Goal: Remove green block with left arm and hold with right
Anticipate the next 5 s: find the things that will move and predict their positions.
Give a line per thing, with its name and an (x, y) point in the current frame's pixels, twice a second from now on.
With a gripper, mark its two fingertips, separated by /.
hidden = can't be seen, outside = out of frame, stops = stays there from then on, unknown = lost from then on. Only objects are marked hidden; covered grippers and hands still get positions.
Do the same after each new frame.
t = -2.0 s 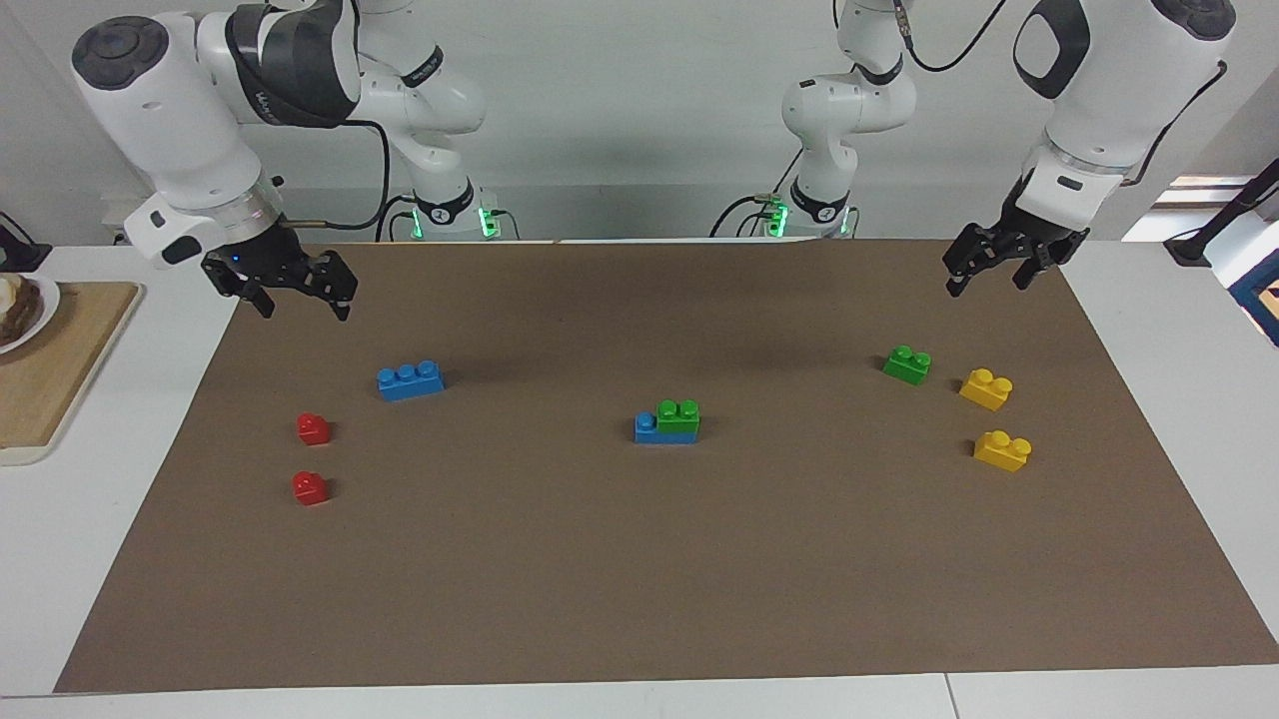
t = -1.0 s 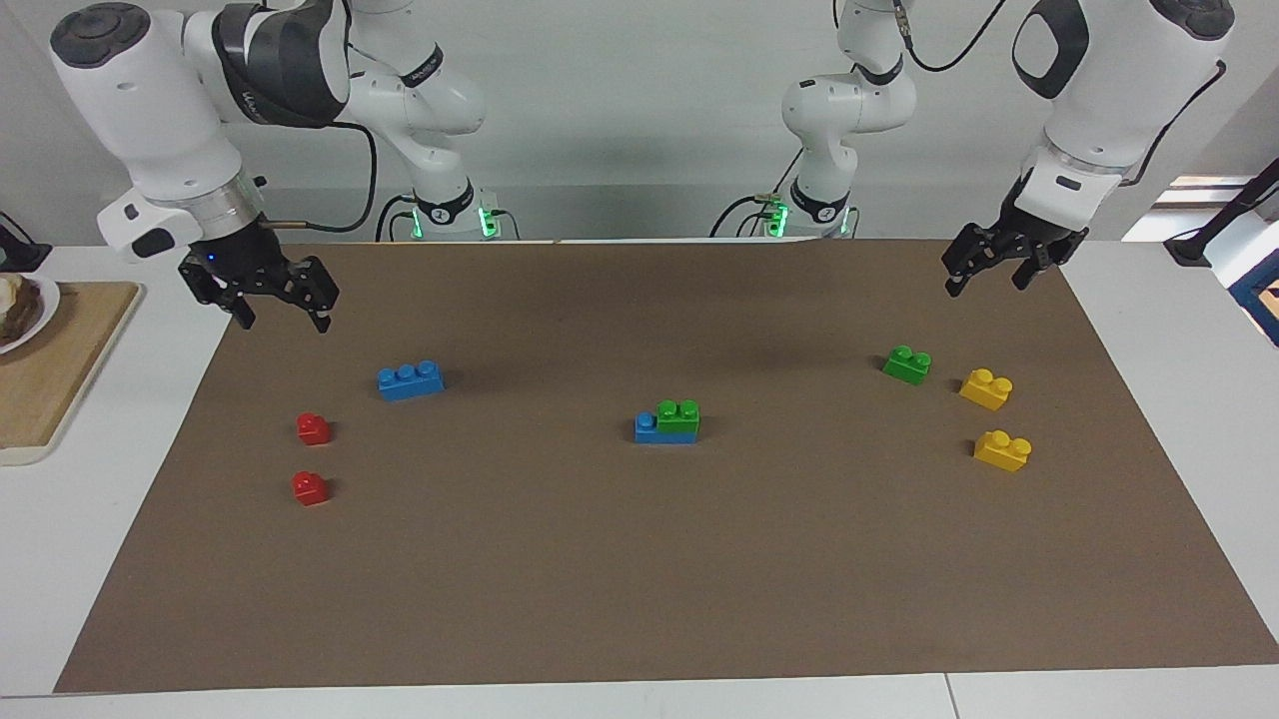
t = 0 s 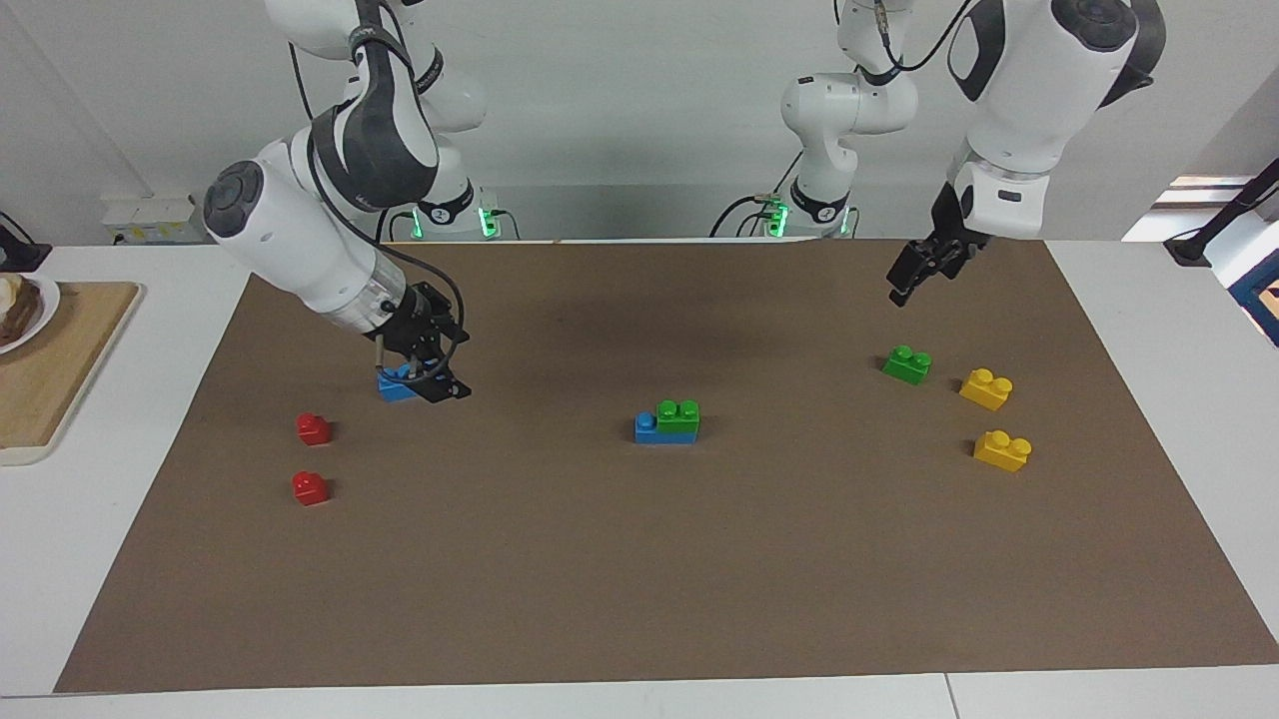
green block: (679, 415) (679, 415) (679, 415) (679, 415) (679, 415) (679, 415) (679, 416) (679, 417) (679, 417) (679, 416) (755, 382)
robot's left gripper: (900, 301)/(946, 275) (807, 315)/(821, 274) (739, 348)/(736, 303) (713, 386)/(705, 340) (710, 426)/(698, 380) (702, 443)/(690, 397) (691, 440)/(679, 394) (694, 441)/(681, 395) (695, 441)/(682, 396) (693, 431)/(689, 415) (763, 399)/(758, 382)
robot's right gripper: (464, 343)/(465, 393) (522, 361)/(522, 412) (560, 380)/(562, 428) (596, 396)/(598, 443) (616, 402)/(618, 448) (639, 408)/(640, 452) (647, 416)/(649, 459) (649, 428)/(650, 454) stops

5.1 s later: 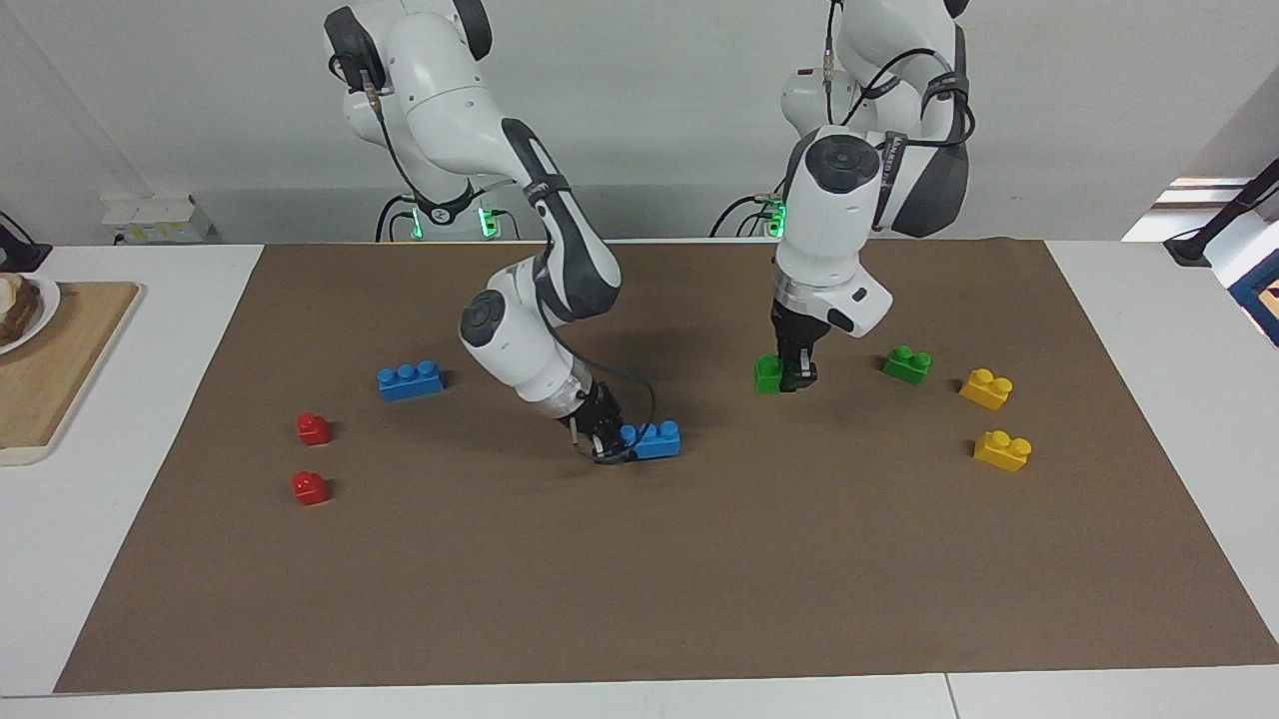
green block: (775, 373) (873, 384) (912, 404) (921, 416) (915, 426) stops
long blue block: (649, 439) (467, 451) (407, 445) (401, 452) stops
robot's left gripper: (787, 391)/(783, 373) (883, 403)/(884, 385) (925, 423)/(927, 406) (931, 432)/(935, 417) (922, 446)/(926, 431) (922, 452)/(929, 426) (938, 451)/(970, 421) (955, 407)/(1009, 393) (959, 328)/(1020, 319) (952, 299)/(1016, 292) (952, 297)/(1015, 291)
robot's right gripper: (632, 441)/(634, 457) (448, 456)/(449, 475) (379, 448)/(379, 466) (388, 454)/(387, 472) (391, 455)/(390, 474) (385, 445)/(383, 482) (340, 411)/(342, 458) (285, 383)/(320, 410) (245, 298)/(311, 304) (228, 292)/(302, 294) (231, 293)/(306, 294)

